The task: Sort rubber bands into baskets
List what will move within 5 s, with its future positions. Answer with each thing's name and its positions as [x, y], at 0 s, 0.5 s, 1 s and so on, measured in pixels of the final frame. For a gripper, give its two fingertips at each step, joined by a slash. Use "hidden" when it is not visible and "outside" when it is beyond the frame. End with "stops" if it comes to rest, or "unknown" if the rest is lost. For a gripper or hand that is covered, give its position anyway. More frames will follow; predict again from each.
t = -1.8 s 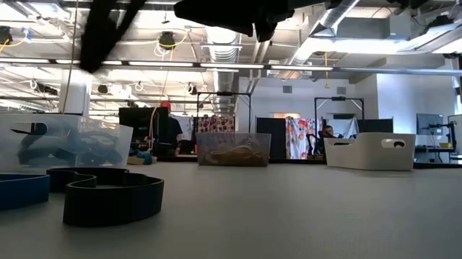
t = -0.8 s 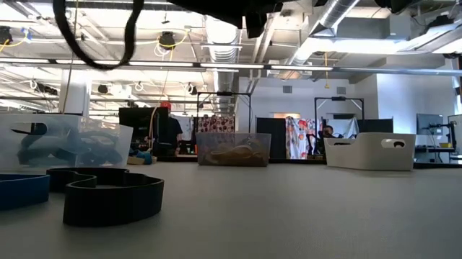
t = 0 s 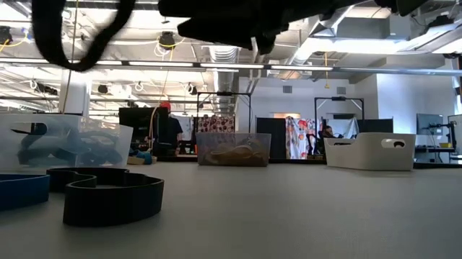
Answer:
black rubber band: [83, 16] [101, 25] [95, 21] [93, 21] [117, 51] [129, 63] [151, 63] [274, 101] [328, 97] [357, 120] [360, 136]
robot's left gripper: outside outside outside outside outside outside outside [172, 18]/[161, 8] [171, 81]/[168, 76] [171, 83]/[165, 81] [171, 84]/[166, 82]
robot's right gripper: [163, 9]/[181, 31] outside/[170, 19] [155, 8]/[172, 32] outside/[163, 12] outside [153, 4]/[168, 30] [175, 48]/[175, 49] [249, 76]/[249, 76] [317, 80]/[318, 80] [351, 112]/[351, 112] [356, 145]/[357, 145]

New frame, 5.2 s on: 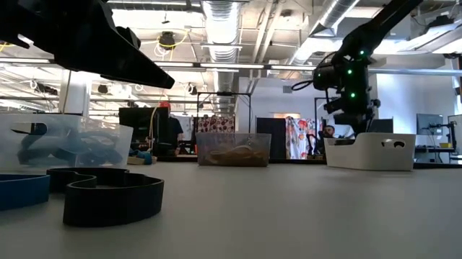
black rubber band: [107, 196] [107, 196] [107, 196] [107, 196] [107, 196] [107, 196] [107, 196] [107, 196] [109, 188] [148, 165] [236, 134]
robot's left gripper: [171, 84]/[166, 82] [177, 87]/[174, 85] [186, 91]/[183, 93] [185, 94]/[182, 95] [185, 94]/[182, 95] [186, 94]/[183, 95] [184, 97]/[183, 95] [177, 104]/[171, 98] [176, 105]/[171, 98] [175, 106]/[171, 99] [164, 123]/[159, 117]
robot's right gripper: [361, 143]/[362, 142] [360, 125]/[366, 122] [340, 109]/[346, 108] [325, 98]/[329, 98] [308, 55]/[303, 62] [300, 93]/[274, 95] [232, 99]/[199, 99] [141, 110]/[127, 110] [152, 190]/[139, 179] [165, 205]/[164, 204] [258, 127]/[257, 127]

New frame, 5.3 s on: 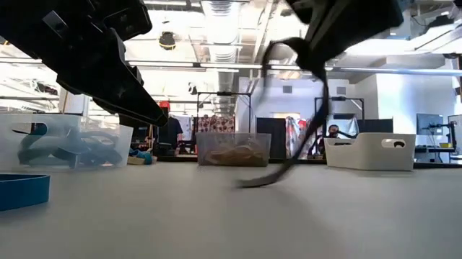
black rubber band: [289, 115] [313, 92] [338, 68] [353, 69] [367, 89] [374, 117] [375, 138] hidden hidden hidden hidden
robot's left gripper: [163, 123]/[159, 118] [169, 119]/[165, 115] [185, 97]/[184, 89] [188, 92]/[187, 85] [188, 92]/[186, 87] [187, 94]/[184, 90] [187, 93]/[185, 89] [187, 94]/[185, 89] [187, 94]/[185, 90] [176, 111]/[172, 111] [94, 134]/[62, 123]
robot's right gripper: [302, 67]/[302, 67] [324, 18]/[324, 18] [331, 27]/[331, 27] [338, 48]/[338, 48] [352, 69]/[352, 69] [363, 104]/[363, 104] [355, 124]/[355, 124] [346, 143]/[347, 143] [342, 136]/[351, 134] [327, 106]/[335, 107] [314, 86]/[317, 90]

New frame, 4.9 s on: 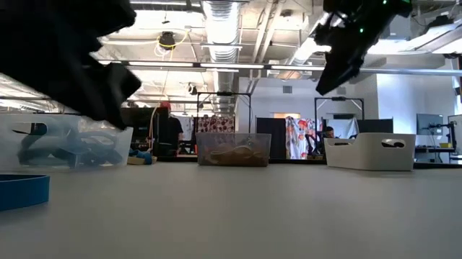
blue rubber band: [16, 192] [16, 192] [16, 192] [25, 176] [40, 131] [51, 71] [82, 46] [141, 49] [148, 55] [121, 82] [95, 109]
robot's left gripper: [121, 128]/[99, 120] [61, 140]/[23, 128] [55, 176]/[13, 173] [62, 217]/[52, 220] [108, 103]/[107, 103] [98, 29]/[98, 29] [130, 19]/[130, 19] [159, 24]/[159, 24] [165, 19]/[165, 19] [118, 70]/[118, 70] [84, 104]/[84, 104]
robot's right gripper: [317, 91]/[321, 95] [309, 74]/[308, 79] [308, 88]/[298, 93] [348, 117]/[314, 119] [370, 95]/[326, 100] [363, 93]/[322, 98] [362, 90]/[321, 96] [366, 88]/[323, 95] [378, 85]/[330, 93] [375, 85]/[328, 93] [368, 81]/[324, 91]

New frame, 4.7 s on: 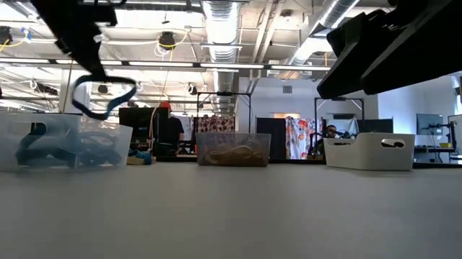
blue rubber band: [104, 96] [90, 118] [80, 133] [77, 138] [74, 143] stops
robot's left gripper: [105, 82]/[105, 82] [78, 114]/[78, 114] [77, 119]/[79, 122] [98, 104]/[102, 105] [101, 90]/[99, 82] [19, 123]/outside outside outside outside outside outside
robot's right gripper: [370, 85]/[325, 93] [368, 80]/[324, 90] [368, 81]/[324, 90] [368, 81]/[324, 90] [368, 81]/[324, 90] [366, 75]/[322, 86] [365, 72]/[321, 84] [364, 69]/[320, 82] stops

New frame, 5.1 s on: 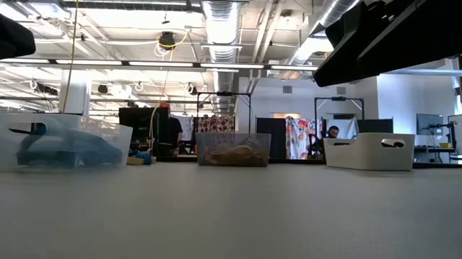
tan rubber band: hidden hidden hidden hidden hidden hidden [105, 129] [160, 112] [152, 118] [152, 112] [149, 112]
robot's left gripper: outside outside outside outside outside outside [188, 84]/[188, 84] [236, 58]/[236, 58] [223, 66]/[223, 66] [223, 58]/[223, 58] [221, 61]/[221, 61]
robot's right gripper: [365, 66]/[321, 80] [365, 66]/[320, 80] [358, 66]/[316, 80] [357, 65]/[316, 79] [357, 65]/[316, 79] [356, 61]/[315, 77] outside/[288, 4] outside/[245, 25] [229, 37]/[223, 55] [228, 59]/[227, 68] [228, 27]/[225, 41]

